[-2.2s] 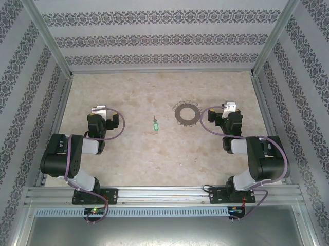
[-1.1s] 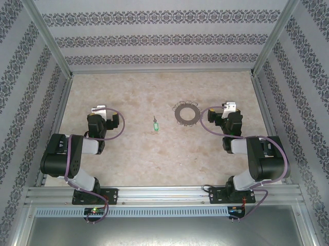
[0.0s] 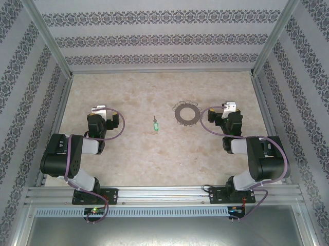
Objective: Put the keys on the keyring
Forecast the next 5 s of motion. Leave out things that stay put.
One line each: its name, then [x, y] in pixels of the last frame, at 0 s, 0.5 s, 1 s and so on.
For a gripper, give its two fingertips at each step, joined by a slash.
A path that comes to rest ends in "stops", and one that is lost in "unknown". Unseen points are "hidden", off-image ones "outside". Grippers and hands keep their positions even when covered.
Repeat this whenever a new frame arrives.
robot's left gripper: [96, 114]/[114, 114] [98, 114]/[115, 114] [98, 114]/[115, 114] [97, 112]/[115, 113] [95, 110]/[114, 109] [106, 112]/[122, 107] [124, 113]/[140, 109] [129, 110]/[146, 106] [131, 112]/[148, 108] [128, 112]/[143, 107] [128, 112]/[143, 107]
robot's right gripper: [213, 109]/[230, 109] [213, 109]/[231, 109] [216, 109]/[233, 110] [216, 109]/[234, 110] [216, 107]/[234, 108] [212, 100]/[231, 104] [196, 101]/[214, 105] [181, 100]/[197, 101] [166, 106]/[178, 105] [169, 108]/[178, 107] [170, 108]/[177, 107]

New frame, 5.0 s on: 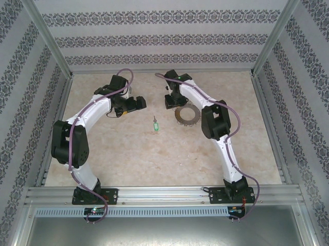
metal ring disc with keyrings: [187, 114] [187, 114] [187, 114] [186, 114] [184, 115] [183, 119] [185, 124] stops
robot's right gripper: [170, 108]/[177, 107] [171, 110]/[178, 109] [172, 111]/[176, 110] [173, 111]/[174, 111] [171, 114]/[171, 113] [167, 120]/[167, 119] [170, 131]/[173, 131] stops

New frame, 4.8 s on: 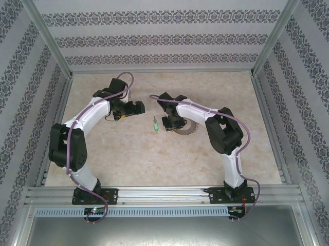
metal ring disc with keyrings: [185, 124] [185, 124] [184, 123] [179, 118] [170, 115] [160, 112] [151, 109] [147, 110] [146, 109] [146, 109] [160, 112]
robot's left gripper: [126, 116]/[142, 112] [127, 116]/[143, 113] [127, 116]/[143, 113] [128, 111]/[143, 108] [135, 102]/[147, 100] [140, 98]/[148, 99] [145, 93]/[148, 95] [147, 93]/[150, 95] [151, 93]/[153, 95] [152, 94]/[152, 94] [152, 100]/[152, 100]
robot's right gripper: [170, 129]/[174, 129] [171, 130]/[174, 129] [173, 130]/[174, 130] [172, 122]/[173, 122] [160, 116]/[160, 115] [151, 102]/[151, 102] [156, 97]/[156, 97] [155, 98]/[155, 97] [154, 96]/[154, 96] [153, 95]/[153, 95] [158, 93]/[159, 92]

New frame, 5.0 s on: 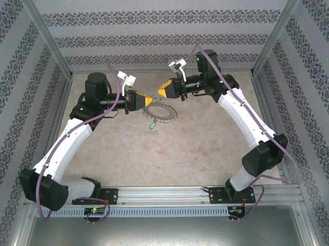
metal ring disc with keyrings: [160, 112] [153, 117] [149, 120] [154, 125] [153, 123] [153, 121] [149, 117] [148, 112] stops
robot's left gripper: [152, 100]/[152, 100] [151, 102]/[151, 102] [150, 108]/[150, 108] [152, 108]/[152, 108] [152, 108]/[152, 108] [149, 103]/[150, 104] [146, 94]/[147, 97] [146, 95]/[146, 97] stops
robot's right gripper: [158, 93]/[158, 92] [159, 95]/[159, 92] [155, 103]/[156, 100] [153, 110]/[154, 107] [154, 110]/[154, 110] [152, 107]/[152, 107] [151, 102]/[151, 102] [150, 96]/[150, 96] stops

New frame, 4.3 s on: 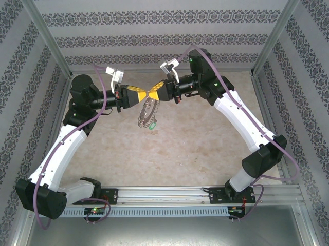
metal ring disc with keyrings: [149, 112] [149, 112] [150, 112] [151, 112] [146, 118] [142, 125] [139, 129] stops
robot's left gripper: [146, 93]/[146, 94] [147, 94]/[147, 94] [147, 95]/[147, 95] [145, 98]/[145, 98] [142, 104]/[142, 104] [137, 113]/[137, 113] [134, 116]/[134, 116] stops
robot's right gripper: [150, 96]/[150, 95] [149, 95]/[149, 95] [149, 96]/[149, 91] [157, 89]/[160, 84] [160, 95]/[166, 94] [147, 112]/[153, 111] [147, 124]/[154, 122] [149, 122]/[156, 120] [152, 122]/[158, 120] [154, 121]/[157, 121] [157, 121]/[158, 121]

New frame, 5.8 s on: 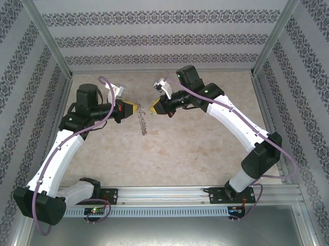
metal ring disc with keyrings: [141, 119] [143, 120] [143, 120] [145, 119] [148, 116] [150, 115] [151, 114] [151, 113] [150, 113] [151, 113] [149, 112]
key with green tag: [151, 112] [148, 113] [145, 108] [147, 105] [151, 104] [153, 104] [154, 104] [155, 104] stops
robot's left gripper: [137, 107]/[137, 107] [138, 107]/[138, 107] [139, 108]/[139, 108] [140, 108]/[140, 108] [144, 105]/[144, 105] [148, 99]/[148, 99] stops
robot's right gripper: [151, 110]/[151, 109] [146, 110]/[146, 110] [144, 103]/[144, 103] [143, 103]/[143, 103] [149, 100]/[150, 99] [154, 98]/[154, 98] [154, 98]/[154, 98] [153, 98]/[154, 97] [153, 97]/[153, 97] stops

